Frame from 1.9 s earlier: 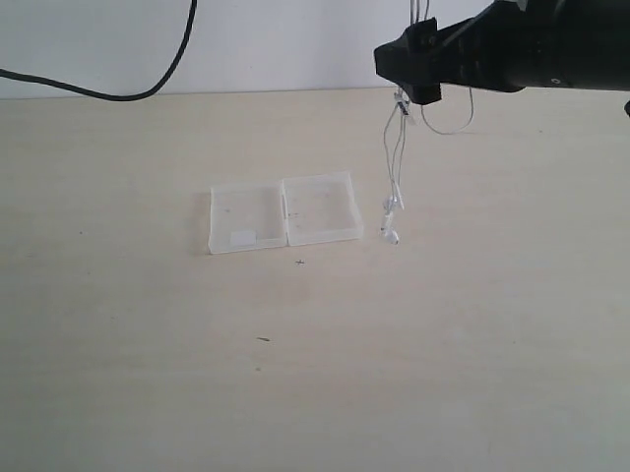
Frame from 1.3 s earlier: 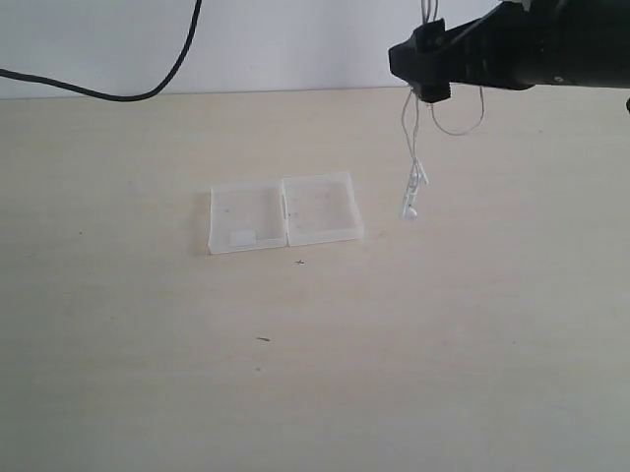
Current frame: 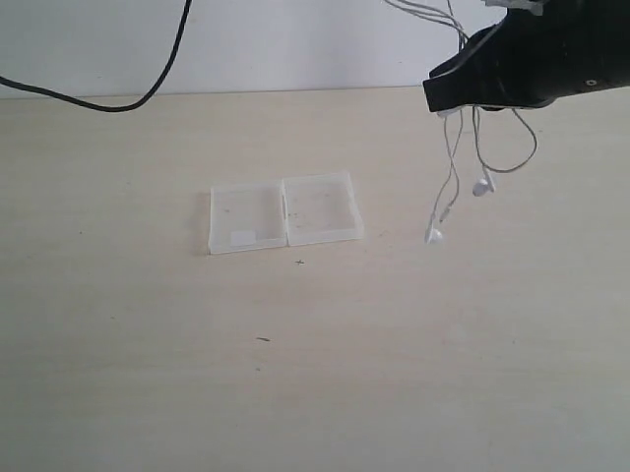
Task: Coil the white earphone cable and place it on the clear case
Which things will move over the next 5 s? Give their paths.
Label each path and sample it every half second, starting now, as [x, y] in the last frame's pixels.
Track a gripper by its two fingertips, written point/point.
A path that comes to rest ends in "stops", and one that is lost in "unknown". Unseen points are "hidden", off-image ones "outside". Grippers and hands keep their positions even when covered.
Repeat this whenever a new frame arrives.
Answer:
white earphone cable: [467, 112] [460, 104] [459, 96] [454, 77] [444, 71] [435, 79] [436, 82] [445, 90] [459, 95] [414, 96] [345, 114]
robot's left gripper: outside outside [363, 7]/[364, 6] [367, 50]/[368, 50] [383, 65]/[383, 65] [389, 49]/[395, 44] [377, 59]/[409, 30] [375, 40]/[412, 7] [361, 0]/outside outside outside
robot's right gripper: [433, 85]/[434, 85] [437, 89]/[438, 89] [440, 81]/[441, 81] [438, 39]/[439, 38] [415, 16]/[416, 16] [409, 31]/[410, 31] [409, 40]/[409, 39] [426, 67]/[427, 66] [445, 79]/[446, 78] [419, 78]/[419, 77] [328, 111]/[328, 110]

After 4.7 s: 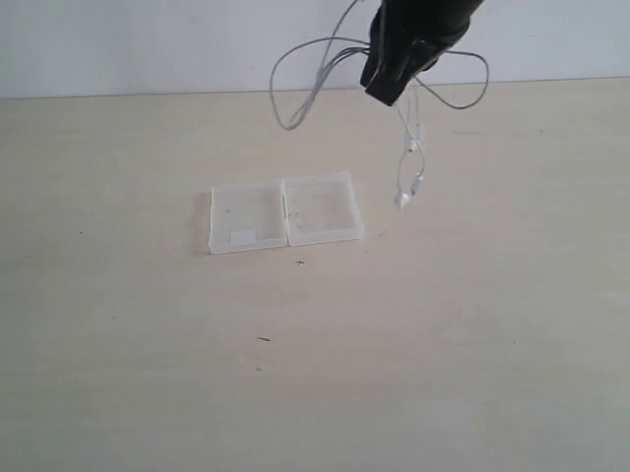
white earphone cable: [379, 94] [323, 128] [285, 162] [276, 197] [277, 196] [278, 195] [280, 195] [281, 198] [283, 201] [288, 204] [295, 211]
robot's right gripper: [369, 85]/[369, 84] [309, 110]/[309, 109] [290, 165]/[290, 164] [277, 196]/[277, 195] [280, 184]/[281, 184] [284, 187]/[284, 186] [286, 190]/[286, 190] [285, 194]/[287, 186] [287, 211]/[296, 181] [290, 225]/[305, 188] [284, 237]/[306, 205]

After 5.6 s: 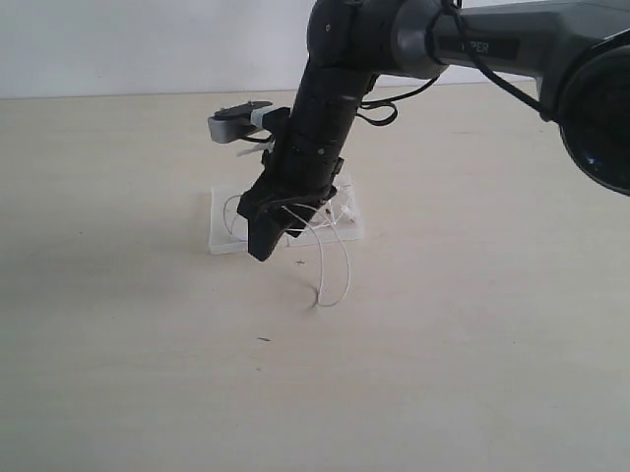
robot's right gripper: [255, 254]/[288, 233] [257, 199]/[304, 183] [270, 127]/[325, 110] [350, 101]/[398, 96] [471, 122]/[475, 121] [587, 118]/[587, 118] [610, 168]/[610, 168] [613, 167]/[613, 167] [613, 167]/[613, 167] [626, 156]/[627, 156] outside

